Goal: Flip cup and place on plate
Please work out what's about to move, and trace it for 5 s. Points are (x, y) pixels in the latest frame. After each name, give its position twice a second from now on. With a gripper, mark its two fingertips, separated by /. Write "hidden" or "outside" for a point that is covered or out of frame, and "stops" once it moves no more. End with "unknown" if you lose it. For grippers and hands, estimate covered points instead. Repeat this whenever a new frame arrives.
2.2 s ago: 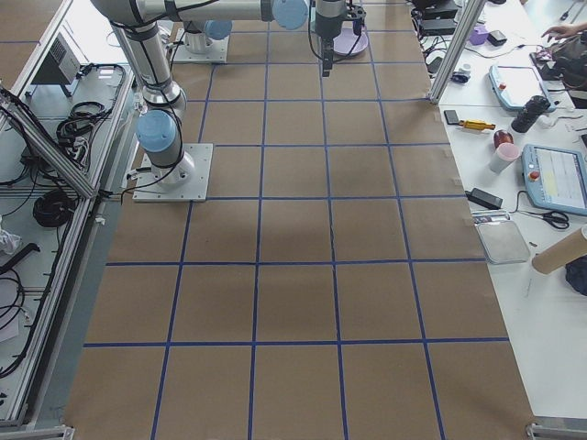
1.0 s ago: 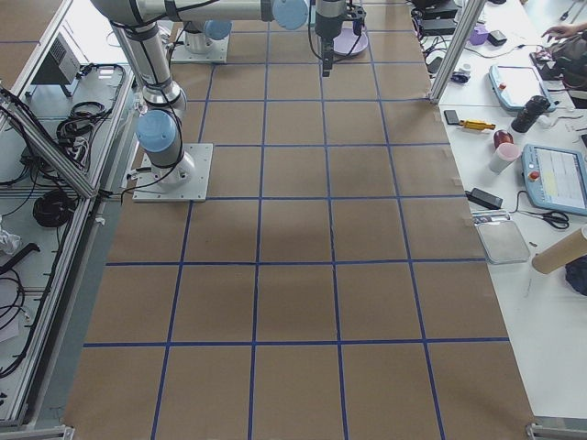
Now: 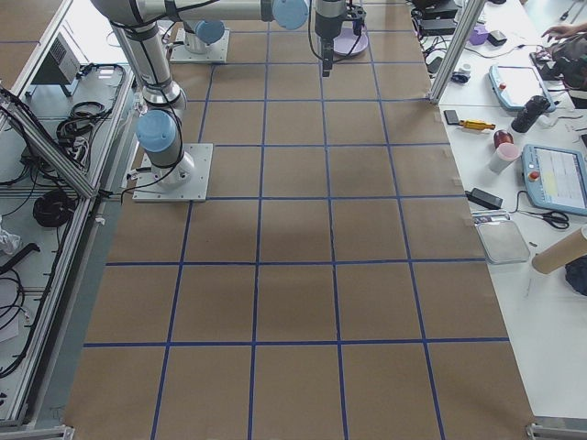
light blue cup: hidden hidden (347, 18) (346, 25) (346, 34) stops
right gripper: outside outside (347, 21)/(347, 14) (346, 27)/(346, 20) (346, 36)/(346, 28) (346, 31)/(346, 22) (347, 25)/(347, 14) outside outside outside outside

